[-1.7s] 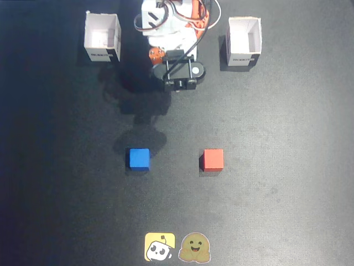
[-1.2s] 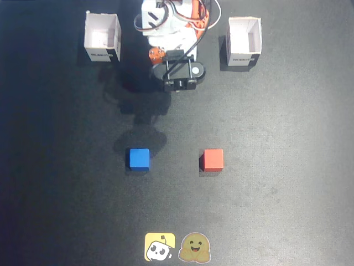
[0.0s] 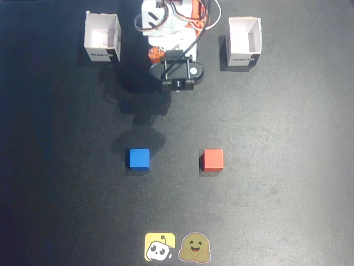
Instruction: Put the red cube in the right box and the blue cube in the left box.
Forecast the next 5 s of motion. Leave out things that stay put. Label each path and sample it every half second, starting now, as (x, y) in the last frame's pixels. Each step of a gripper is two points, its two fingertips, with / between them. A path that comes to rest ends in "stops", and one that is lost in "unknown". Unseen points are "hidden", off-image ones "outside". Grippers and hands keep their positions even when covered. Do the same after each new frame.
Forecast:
red cube: (213, 160) (213, 160) (213, 160) (213, 160) (213, 160) (213, 160) (213, 160) (214, 159) (199, 152) (161, 127) (118, 91)
gripper: (175, 90)/(175, 90) (174, 92)/(174, 92) (193, 115)/(187, 115) (211, 139)/(188, 142) (225, 153)/(197, 158) (228, 161)/(199, 165) (227, 163)/(201, 167) (227, 165)/(211, 167) (215, 160)/(199, 162) (173, 141)/(156, 140) (125, 113)/(109, 108)

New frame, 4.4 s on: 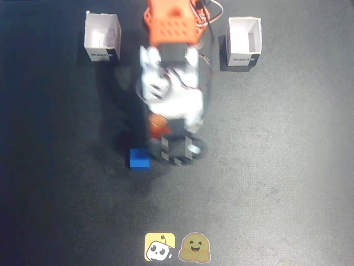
red cube: (169, 134) (126, 99) (96, 75) (77, 50) (81, 27) (91, 18) (99, 27) (102, 34) hidden (101, 35) (101, 35)
gripper: (184, 148)/(167, 148) (131, 118)/(114, 113) (105, 93)/(90, 85) (75, 59)/(64, 47) (84, 37)/(76, 24) (90, 26)/(85, 12) (93, 30)/(88, 14) (90, 32)/(87, 23) (88, 54)/(87, 54) (118, 74)/(118, 74) (159, 85)/(159, 85)

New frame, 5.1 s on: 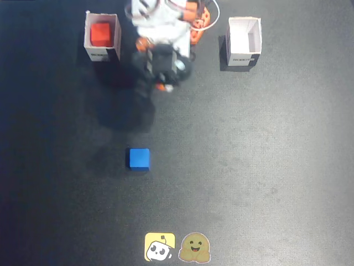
blue cube: (139, 159) (139, 159) (139, 159) hidden hidden hidden (139, 159) (141, 159) (145, 160) (146, 154) (151, 136)
gripper: (164, 89)/(164, 89) (178, 100)/(178, 100) (172, 107)/(170, 107) (157, 122)/(151, 120) (154, 134)/(136, 131) (152, 146)/(128, 141) (154, 156)/(128, 151) (162, 159)/(134, 154) (159, 162)/(144, 159) (157, 155)/(143, 152) (155, 142)/(140, 139)

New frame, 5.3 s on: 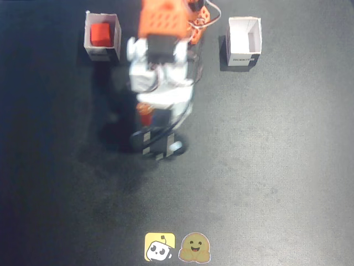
blue cube: (160, 121) (216, 103) (244, 80) (258, 56) (261, 33) (248, 25) (253, 31) (256, 34) (254, 35) (248, 38) (243, 41)
gripper: (172, 129)/(156, 127) (224, 103)/(209, 106) (249, 76)/(234, 83) (259, 50)/(247, 59) (263, 25)/(253, 36) (248, 17)/(238, 28) (254, 24)/(245, 36) (255, 26)/(247, 38) (256, 25)/(247, 39) (256, 23)/(251, 30) (264, 37)/(264, 37)

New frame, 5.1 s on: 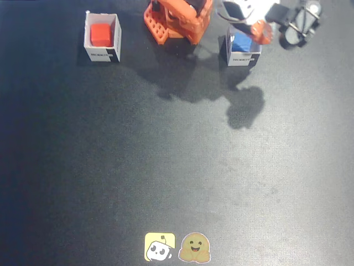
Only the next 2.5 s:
gripper: (268, 40)/(268, 40) (265, 69)/(265, 70) (207, 95)/(207, 95) (173, 84)/(173, 84) (176, 84)/(176, 84) (176, 94)/(176, 94)

